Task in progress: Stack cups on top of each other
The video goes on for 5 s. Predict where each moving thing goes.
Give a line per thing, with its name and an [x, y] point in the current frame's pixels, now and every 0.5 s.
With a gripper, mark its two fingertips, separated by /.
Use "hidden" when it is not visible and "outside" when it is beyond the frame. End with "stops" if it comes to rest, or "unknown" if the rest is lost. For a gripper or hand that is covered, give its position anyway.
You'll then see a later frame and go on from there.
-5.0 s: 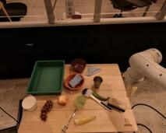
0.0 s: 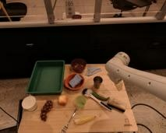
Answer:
robot's right gripper: [120, 90]/[109, 76] [120, 89]/[108, 75] [119, 88]/[107, 75] [118, 87]/[106, 75] [117, 87]/[105, 75] [116, 87]/[104, 76] [115, 87]/[103, 76] [115, 88]/[102, 77] [114, 88]/[101, 77] [113, 89]/[101, 78] [114, 87]/[102, 76]

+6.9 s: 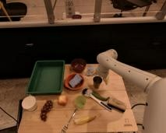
dark metal cup: [97, 82] [97, 82] [96, 83] [96, 84] [95, 84] [94, 85] [93, 86] [91, 88] [88, 92] [87, 96] [86, 98]
green plastic cup: [80, 102] [80, 102] [80, 102] [80, 102] [80, 102] [80, 102] [80, 102] [80, 102] [80, 102] [79, 103] [77, 103]
robot's right gripper: [106, 85]/[92, 77] [105, 85]/[92, 79] [101, 83]/[97, 82] [99, 83]/[98, 82] [99, 82]/[98, 82] [98, 82]/[97, 81] [94, 84]/[93, 84] [90, 86]/[89, 86] [89, 90]/[88, 90] [86, 94]/[85, 94] [85, 97]/[84, 96]

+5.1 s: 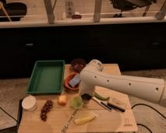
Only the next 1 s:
dark metal cup: [86, 99] [85, 101] [89, 97]

